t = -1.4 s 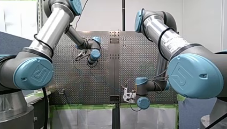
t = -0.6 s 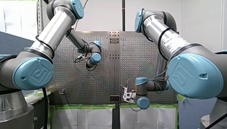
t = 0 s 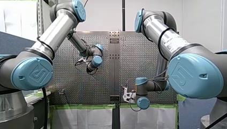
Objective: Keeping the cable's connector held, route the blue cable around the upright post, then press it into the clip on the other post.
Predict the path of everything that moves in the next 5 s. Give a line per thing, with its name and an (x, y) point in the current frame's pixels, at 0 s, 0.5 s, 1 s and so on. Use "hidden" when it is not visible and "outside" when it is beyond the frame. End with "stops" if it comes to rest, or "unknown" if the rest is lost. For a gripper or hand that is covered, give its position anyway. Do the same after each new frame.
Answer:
robot's left gripper: (90, 70) (92, 73) (95, 78) (100, 84) (106, 85) (109, 87) (113, 89) (115, 90) (115, 90) (117, 88) (117, 88)

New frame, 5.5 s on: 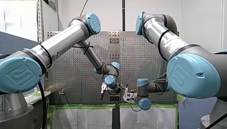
thin blue cable: (91, 77) (92, 78) (93, 79) (95, 80) (96, 80) (96, 81) stops
robot's left gripper: (119, 90) (120, 88) (120, 90) (121, 89) (121, 88) (120, 90) (119, 90) (119, 87) (116, 86) (116, 86) (115, 87)
robot's right gripper: (133, 94) (136, 92) (138, 92) (142, 92) (146, 91) (148, 91) (148, 89) (149, 87) (149, 85) stops

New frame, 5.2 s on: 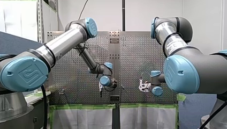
robot's left gripper: (116, 85) (120, 87) (120, 87) (119, 89) (120, 89) (120, 89) (121, 86) (117, 81) (111, 80) (104, 76) (99, 71)

